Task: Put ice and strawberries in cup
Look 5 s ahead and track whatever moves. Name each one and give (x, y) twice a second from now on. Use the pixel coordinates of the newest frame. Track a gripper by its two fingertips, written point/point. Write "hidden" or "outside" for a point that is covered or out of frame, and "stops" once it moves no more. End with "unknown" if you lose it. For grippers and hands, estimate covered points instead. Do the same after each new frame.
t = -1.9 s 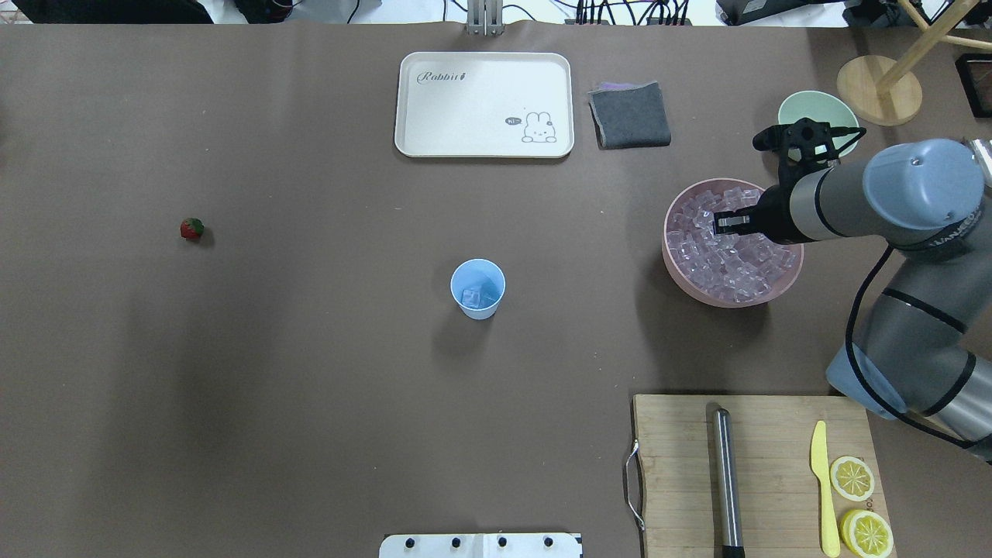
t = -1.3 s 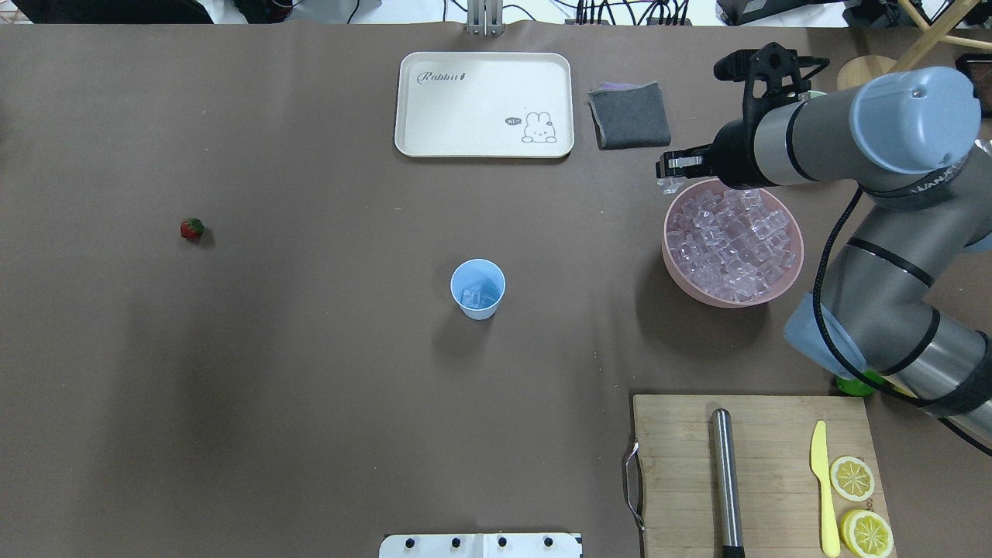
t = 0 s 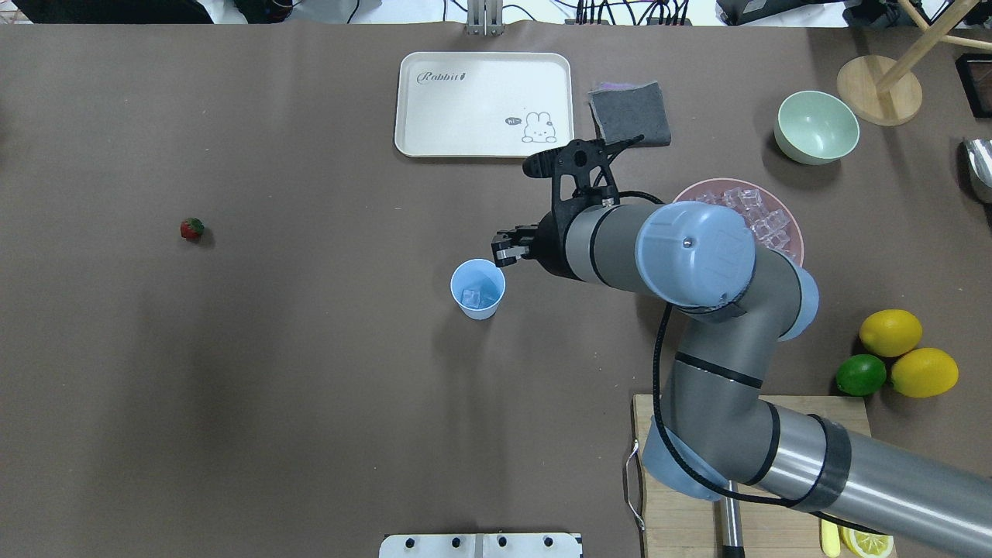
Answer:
clear ice cube: (502, 257) (471, 263) (467, 271) (462, 282) (468, 293) stops
robot's left gripper: outside outside outside outside outside outside outside/(15, 172) (51, 151)/(105, 170) (115, 148)/(167, 167) (134, 158)/(187, 175) (144, 167)/(194, 182)
robot's right gripper: (501, 236)/(516, 232) (468, 241)/(482, 237) (470, 250)/(483, 245) (462, 260)/(477, 255) (452, 271)/(509, 251) (530, 225)/(584, 208) (664, 158)/(716, 147) (838, 152)/(889, 146) (986, 176)/outside outside outside

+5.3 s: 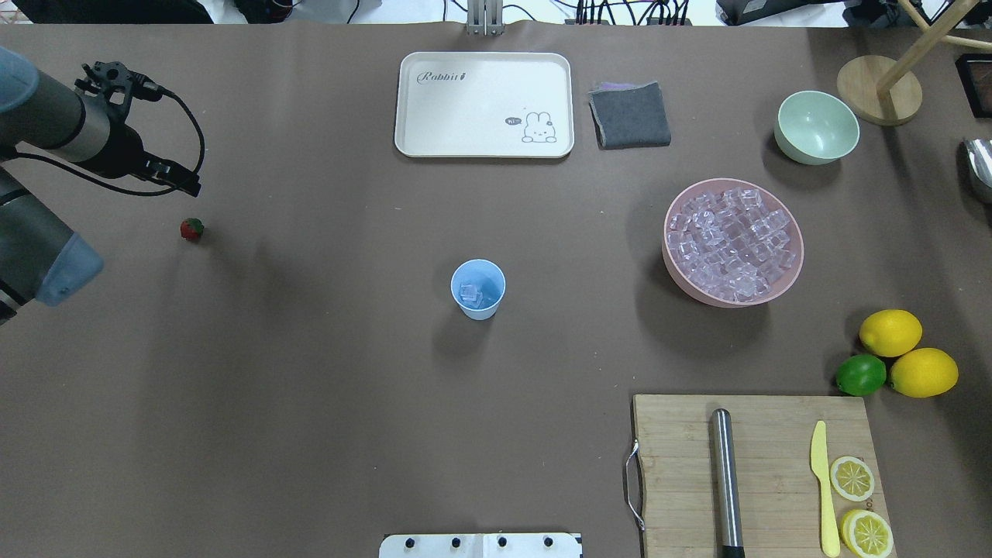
red strawberry: (192, 229) (192, 229) (192, 229) (192, 229) (196, 226) (235, 204) (274, 182) (363, 221) (439, 258) hidden hidden
robot's left gripper: (154, 176)/(200, 192) (172, 199)/(217, 215) (175, 213)/(217, 229) (176, 219)/(212, 232) (192, 221)/(208, 227) (218, 195)/(234, 201) (272, 178)/(289, 183) (377, 214)/(394, 219) (437, 253)/(455, 260) (478, 279)/(495, 286) (485, 273)/(503, 282)

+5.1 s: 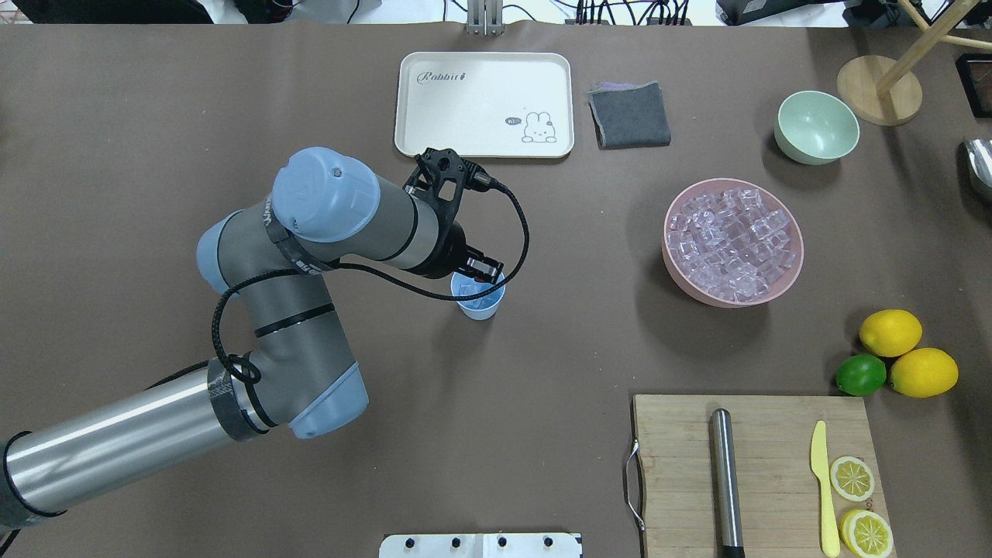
robot's left gripper: (482, 266)/(500, 274) (473, 255)/(490, 263) (451, 256)/(492, 275) (408, 239)/(458, 259) (320, 186)/(366, 205) (230, 158)/(275, 177) (156, 154)/(200, 169) (85, 147)/(127, 159) (22, 165)/(65, 178) outside outside

